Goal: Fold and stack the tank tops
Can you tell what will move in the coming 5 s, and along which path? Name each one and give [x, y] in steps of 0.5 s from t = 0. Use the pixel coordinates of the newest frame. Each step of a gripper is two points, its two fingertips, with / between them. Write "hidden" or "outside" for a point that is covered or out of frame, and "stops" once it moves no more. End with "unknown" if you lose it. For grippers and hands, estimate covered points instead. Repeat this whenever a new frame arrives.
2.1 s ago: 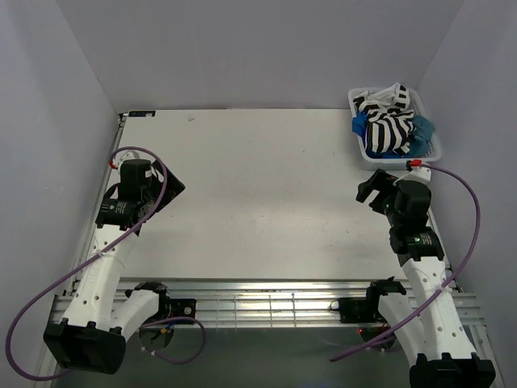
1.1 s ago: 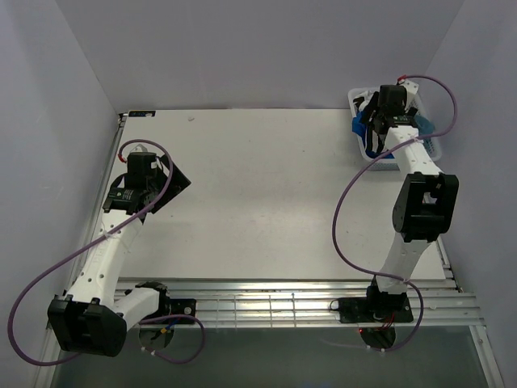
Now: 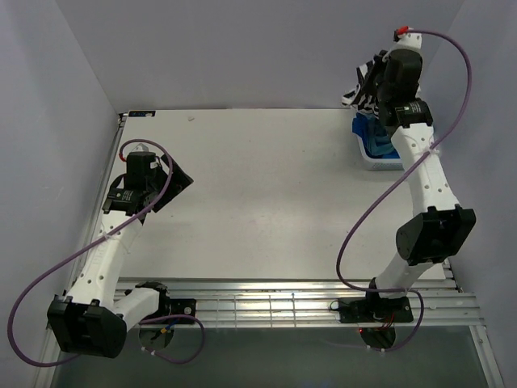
black and white striped tank top: [376, 86] [291, 153] [247, 236] [246, 238] [246, 238] [247, 238] [247, 238] [246, 238] [248, 231] [249, 203] [239, 158]
robot's left gripper: [171, 197]/[191, 180] [169, 194]/[189, 176] [172, 222]/[193, 204] [176, 264]/[194, 243] [172, 274]/[187, 253] [188, 254]/[188, 254] [187, 251]/[187, 251] [187, 250]/[187, 250] [186, 247]/[186, 247] [180, 186]/[180, 186] [129, 117]/[129, 117]
robot's right gripper: [368, 75]/[369, 75] [284, 145]/[285, 143] [312, 211]/[335, 200] [301, 225]/[322, 218] [297, 224]/[317, 216] [286, 221]/[305, 211] [277, 237]/[300, 230] [281, 228]/[306, 228] [293, 213]/[294, 214] [300, 155]/[300, 155] [341, 125]/[341, 125]

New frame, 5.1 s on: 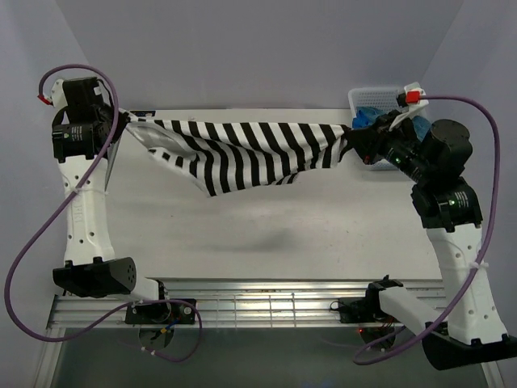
black and white striped tank top: [238, 152] [249, 162] [241, 178] [246, 198] [250, 213] stops
robot's left gripper: [123, 121]/[123, 121] [127, 130]/[127, 130] [118, 140]/[118, 140] [156, 187]/[172, 169] [175, 203]/[195, 185] [189, 259]/[210, 241] [168, 254]/[187, 235] [186, 240]/[186, 240] stops
robot's right gripper: [346, 131]/[346, 131] [345, 139]/[346, 139] [361, 167]/[362, 167] [323, 186]/[340, 185] [334, 191]/[358, 194] [338, 206]/[362, 211] [339, 211]/[363, 215] [340, 211]/[364, 216] [332, 218]/[355, 223] [329, 218]/[353, 224] [334, 217]/[346, 220]

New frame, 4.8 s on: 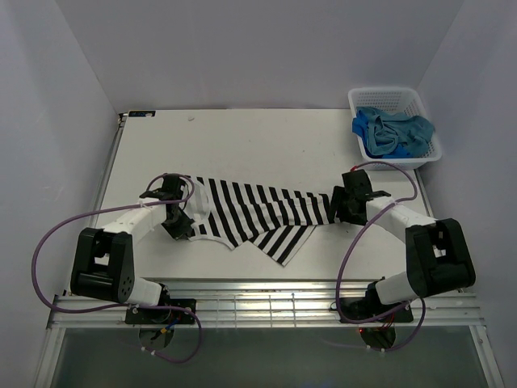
black and white striped tank top: [250, 213] [252, 212] [269, 205] [250, 177] [269, 135] [266, 160] [260, 221] [259, 223] [255, 209] [257, 189] [259, 179]
robot's left gripper: [188, 236]/[188, 236] [188, 237]/[188, 237] [180, 173]/[180, 173] [164, 114]/[164, 114] [166, 82]/[166, 82] [177, 176]/[177, 176] [163, 208]/[183, 189] [191, 217]/[211, 203] [193, 205]/[214, 192] [208, 166]/[225, 152] [200, 159]/[219, 145]
robot's right gripper: [331, 217]/[350, 221] [337, 219]/[338, 219] [341, 170]/[342, 170] [356, 139]/[356, 139] [361, 75]/[361, 75] [340, 198]/[342, 198] [331, 210]/[353, 213] [299, 200]/[319, 199] [297, 181]/[316, 184] [300, 154]/[318, 157] [302, 151]/[323, 149]

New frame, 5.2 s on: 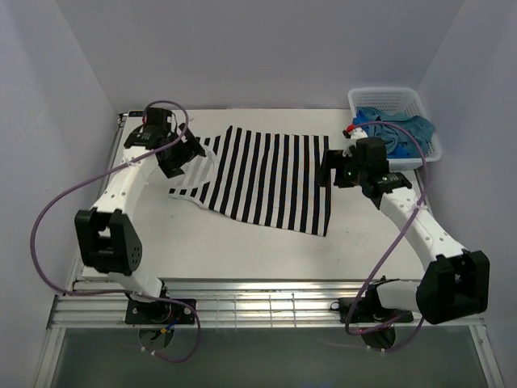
black and white striped tank top: [258, 179] [258, 179] [257, 179] [253, 183] [250, 187] [250, 187] [247, 188] [246, 189] [246, 190] [246, 195] [245, 199]
robot's left gripper: [185, 172]/[205, 156] [194, 220]/[211, 205] [209, 205]/[209, 205] [203, 206]/[203, 206] [185, 222]/[208, 210] [188, 241]/[207, 227] [200, 235]/[202, 234] [202, 235]/[202, 235] [203, 236]/[203, 236] [200, 250]/[200, 250] [202, 235]/[202, 235]
robot's right gripper: [316, 177]/[339, 177] [312, 222]/[333, 225] [305, 232]/[326, 235] [312, 236]/[323, 238] [311, 232]/[324, 234] [308, 234]/[321, 235] [309, 236]/[322, 238] [308, 242]/[319, 244] [316, 241]/[317, 241] [319, 244]/[319, 245] [321, 243]/[321, 243]

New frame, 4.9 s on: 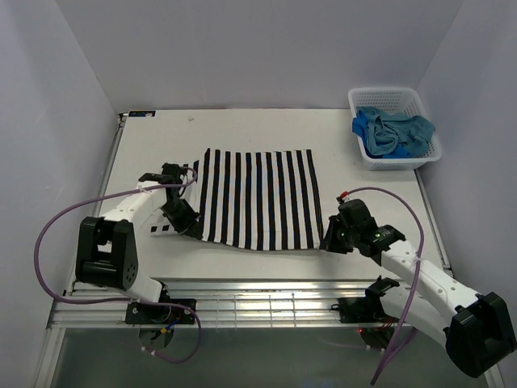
black and white striped tank top: [245, 200] [245, 194] [246, 190] [246, 189] [246, 188] [246, 188] [245, 190] [245, 198] [244, 213] stops
robot's left gripper: [202, 237]/[202, 237] [204, 224]/[204, 224] [207, 211]/[207, 211] [207, 206]/[207, 206] [205, 207]/[206, 206] [193, 208]/[213, 194] [200, 214]/[221, 199] [200, 234]/[220, 218] [196, 237]/[217, 220] [193, 181]/[213, 168] [191, 177]/[208, 170]
robot's right gripper: [321, 246]/[321, 246] [325, 223]/[325, 223] [326, 213]/[326, 213] [324, 208]/[325, 208] [322, 203]/[323, 203] [307, 191]/[328, 193] [292, 207]/[312, 207] [294, 223]/[313, 224] [300, 234]/[319, 233] [287, 174]/[308, 173] [288, 171]/[309, 170]

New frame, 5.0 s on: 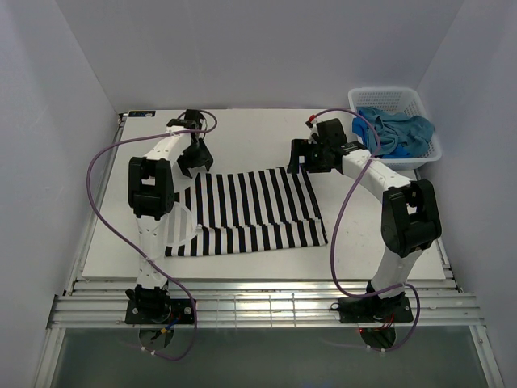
black and white striped tank top: [244, 213] [244, 213] [244, 213] [244, 213] [244, 213] [244, 212] [243, 213] [242, 216] [241, 221] stops
robot's left gripper: [191, 177]/[207, 170] [196, 174]/[199, 173] [197, 174]/[197, 174] [197, 174]/[197, 174] [198, 174]/[198, 174] [199, 172]/[199, 172] [197, 181]/[197, 181] [200, 180]/[200, 180] [198, 194]/[198, 194] [199, 205]/[199, 205] [200, 212]/[200, 212]
robot's right gripper: [288, 171]/[309, 170] [290, 169]/[311, 169] [287, 160]/[308, 159] [292, 159]/[310, 160] [300, 165]/[304, 165] [302, 162]/[302, 162] [304, 166]/[304, 166] [310, 176]/[310, 176] [317, 187]/[317, 187] [318, 203]/[318, 203] [318, 206]/[319, 206]

